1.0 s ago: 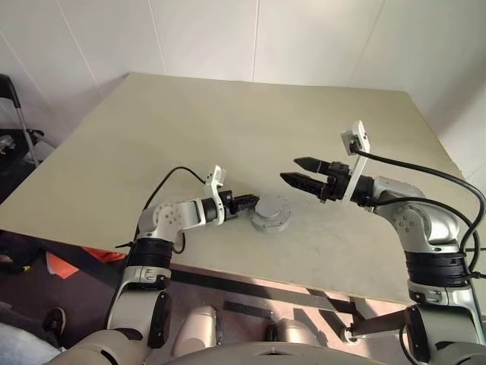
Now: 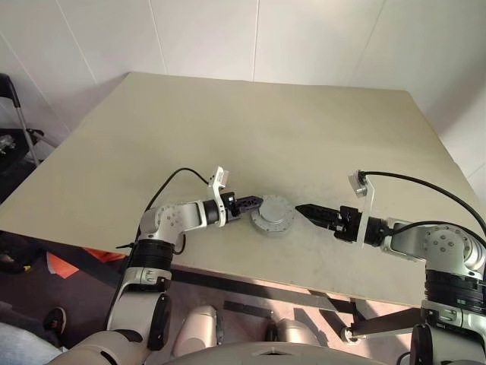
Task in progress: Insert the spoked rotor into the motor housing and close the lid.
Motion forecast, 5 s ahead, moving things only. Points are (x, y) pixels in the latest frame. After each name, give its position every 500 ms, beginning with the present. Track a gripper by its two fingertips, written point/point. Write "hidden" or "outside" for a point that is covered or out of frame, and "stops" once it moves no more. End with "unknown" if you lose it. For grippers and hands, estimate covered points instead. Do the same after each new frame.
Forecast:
gray round motor housing: (270, 214) (270, 214) (270, 214) (269, 214) (268, 214) (267, 214) (264, 213) (266, 201) (264, 175) (251, 160) (246, 154)
left gripper: (264, 200)/(259, 206) (260, 197)/(256, 204) (255, 198)/(251, 203) (253, 189)/(248, 195) (252, 185)/(247, 191) (252, 205)/(248, 210) (252, 204)/(248, 209) (246, 193)/(243, 199) (235, 171)/(231, 179) (228, 153)/(227, 168) (233, 148)/(233, 169)
right gripper: (295, 208)/(299, 212) (288, 213)/(294, 219) (281, 211)/(290, 221) (277, 211)/(287, 221) (274, 210)/(285, 222) (271, 209)/(283, 222) (263, 206)/(277, 221) (263, 195)/(276, 209) (263, 167)/(273, 182) (250, 151)/(261, 169) (244, 145)/(257, 164)

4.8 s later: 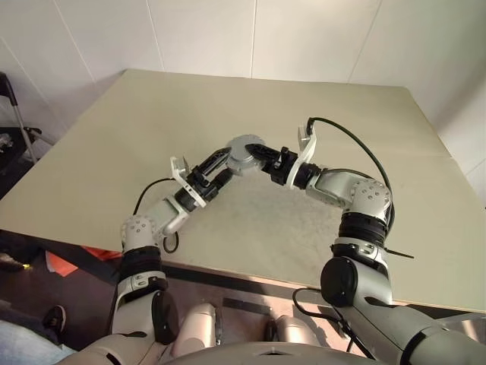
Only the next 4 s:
gray round motor housing: (246, 154) (245, 153) (247, 153) (218, 158) (189, 163) stops
left gripper: (232, 148)/(232, 170) (235, 148)/(233, 167) (236, 148)/(234, 167) (207, 148)/(205, 165) (178, 148)/(177, 164) (163, 147)/(169, 160) (213, 162)/(233, 173) (217, 167)/(236, 180) (221, 170)/(240, 182)
right gripper: (245, 146)/(257, 165) (244, 144)/(257, 163) (242, 133)/(260, 160) (249, 135)/(263, 157) (255, 137)/(266, 154) (264, 147)/(269, 162) (301, 163)/(283, 179) (306, 160)/(287, 174) (308, 157)/(289, 170)

